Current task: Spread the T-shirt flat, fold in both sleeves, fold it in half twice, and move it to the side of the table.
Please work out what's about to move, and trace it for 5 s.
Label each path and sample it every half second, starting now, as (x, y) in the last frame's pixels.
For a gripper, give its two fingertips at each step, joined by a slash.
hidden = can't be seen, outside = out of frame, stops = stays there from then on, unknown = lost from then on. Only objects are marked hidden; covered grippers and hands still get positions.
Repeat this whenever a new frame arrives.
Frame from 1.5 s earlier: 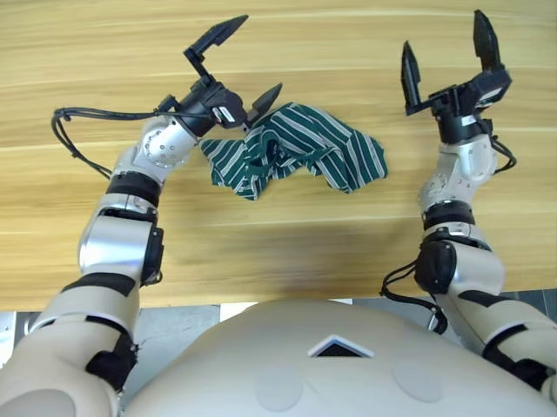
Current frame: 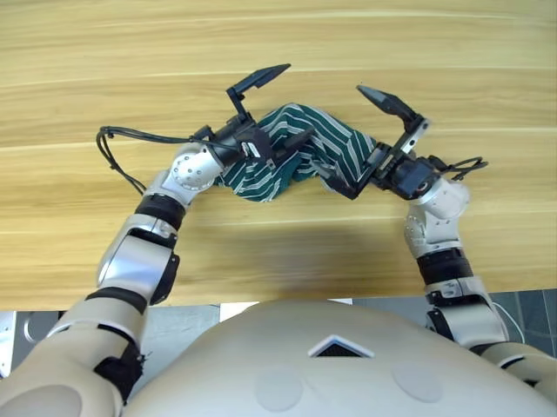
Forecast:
green striped T-shirt: (295, 151) (294, 154) (293, 156) (291, 155) (289, 153) (297, 153) (306, 154) stops
left gripper: (291, 64)/(314, 129) (262, 94)/(277, 153) (234, 124)/(240, 176) (221, 124)/(225, 176) (211, 116)/(217, 169) (211, 108)/(219, 161) (211, 100)/(221, 152) (174, 50)/(200, 119) (214, 126)/(217, 177) (228, 156)/(225, 186) (229, 165)/(227, 178)
right gripper: (312, 162)/(357, 86) (335, 159)/(367, 95) (358, 156)/(377, 103) (380, 137)/(405, 83) (402, 115)/(439, 56) (397, 132)/(423, 78) (393, 150)/(408, 99) (408, 134)/(443, 74) (380, 198)/(395, 149) (369, 209)/(375, 174) (366, 200)/(369, 180)

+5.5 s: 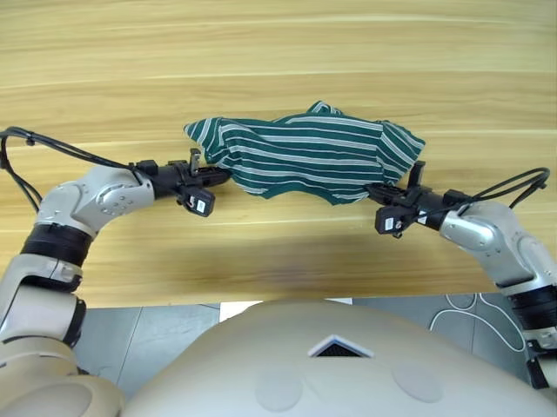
green striped T-shirt: (307, 155) (310, 147) (313, 144) (314, 116) (314, 87) (315, 59) (306, 113) (301, 146) stops
left gripper: (231, 172)/(231, 175) (225, 144)/(225, 149) (101, 74)/(104, 90) (139, 81)/(142, 93) (178, 88)/(179, 96) (216, 96)/(216, 99) (226, 162)/(225, 166) (227, 192)/(226, 197) (216, 168)/(216, 172) (205, 143)/(205, 148) (207, 144)/(207, 147)
right gripper: (366, 190)/(366, 186) (392, 161)/(392, 155) outside outside outside (410, 108)/(411, 102) (382, 185)/(382, 178) (360, 196)/(360, 188) (346, 106)/(347, 100) (332, 16)/(334, 12) (344, 72)/(346, 69)

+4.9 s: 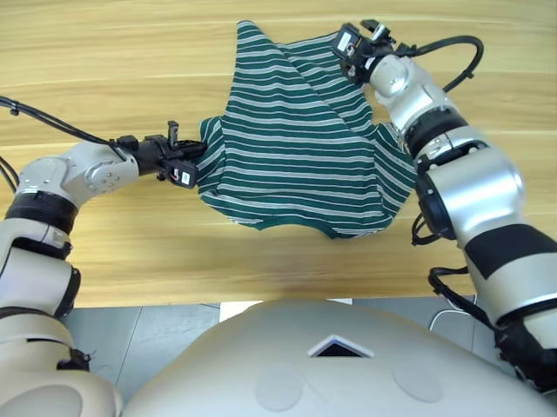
green striped T-shirt: (303, 146) (305, 147) (326, 139) (323, 138) (321, 137) (316, 136) (334, 154) (328, 155) (323, 154) stops
left gripper: (207, 144)/(207, 148) (208, 142)/(208, 146) (206, 142)/(206, 145) (210, 112)/(210, 116) (236, 138)/(235, 142) (224, 140)/(224, 143) (241, 187)/(241, 191) (232, 182)/(232, 186) (229, 203)/(229, 207) (234, 171)/(234, 175) (249, 160)/(249, 164)
right gripper: (343, 66)/(345, 63) (350, 97)/(352, 94) (397, 100)/(399, 96) (384, 97)/(386, 94) (378, 96)/(379, 92) (380, 99)/(382, 96) (407, 101)/(410, 97) (405, 87)/(419, 84) (414, 36)/(453, 30) (387, 97)/(414, 61) (374, 167)/(389, 135)

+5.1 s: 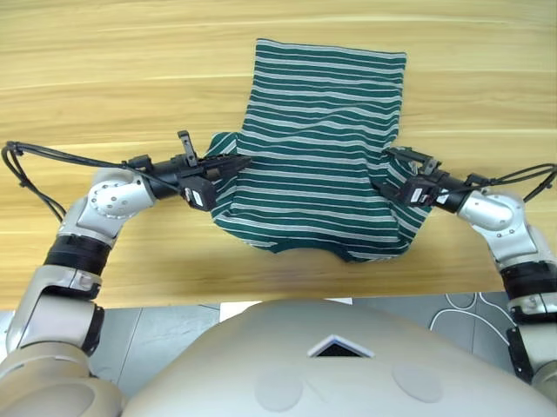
green striped T-shirt: (320, 156) (324, 163) (348, 164) (348, 165) (348, 165) (348, 165) (348, 165) (348, 165) (350, 165) (353, 163) (356, 162)
left gripper: (252, 158)/(252, 162) (252, 159)/(252, 162) (251, 155)/(250, 159) (231, 149)/(233, 167) (220, 187)/(214, 204) (223, 172)/(218, 189) (227, 182)/(225, 188) (230, 182)/(229, 186) (244, 176)/(243, 179) (271, 173)/(270, 176) (298, 169)/(297, 173)
right gripper: (372, 182)/(384, 150) (381, 189)/(399, 158) (415, 181)/(439, 150) (426, 135)/(460, 99) (415, 133)/(450, 100) (412, 137)/(445, 102) (408, 137)/(441, 104) (403, 141)/(435, 108) (397, 146)/(426, 112) (387, 151)/(414, 118) (378, 156)/(403, 123)

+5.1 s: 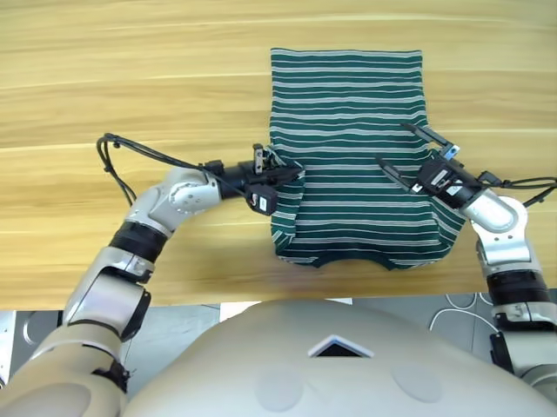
left gripper: (304, 169)/(303, 173) (308, 155)/(308, 178) (312, 141)/(313, 182) (315, 134)/(316, 185) (316, 136)/(318, 186) (315, 142)/(317, 190) (317, 142)/(318, 190) (317, 141)/(318, 190) (317, 136)/(320, 187) (319, 124)/(325, 180) (287, 128)/(295, 186)
right gripper: (376, 157)/(401, 124) (412, 178)/(441, 142) (448, 199)/(480, 159) (469, 210)/(499, 169) (466, 206)/(486, 169) (472, 195)/(473, 189) (478, 189)/(479, 184) (445, 174)/(447, 171) (414, 170)/(417, 164) (386, 181)/(392, 169) (399, 199)/(414, 170)

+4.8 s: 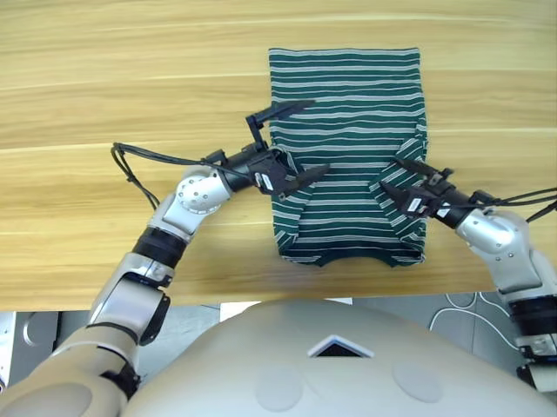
green striped T-shirt: (348, 156) (348, 156) (352, 158) (352, 158) (351, 158) (351, 158) (350, 158) (350, 159) (344, 164) (335, 177) (332, 192)
left gripper: (315, 102)/(331, 165) (245, 169)/(240, 216) (267, 196)/(259, 240) (284, 202)/(274, 246) (302, 221)/(292, 267) (300, 230)/(291, 263) (298, 238)/(293, 252) (293, 240)/(293, 244) (278, 248)/(277, 252) (264, 260)/(264, 264) (267, 269)/(266, 274)
right gripper: (379, 182)/(393, 157) (429, 225)/(446, 189) (416, 243)/(432, 211) (446, 237)/(469, 199) (440, 244)/(453, 212) (431, 252)/(439, 227) (426, 256)/(429, 244) (425, 255)/(425, 251) (421, 252)/(421, 248) (420, 263)/(420, 258) (424, 275)/(424, 270)

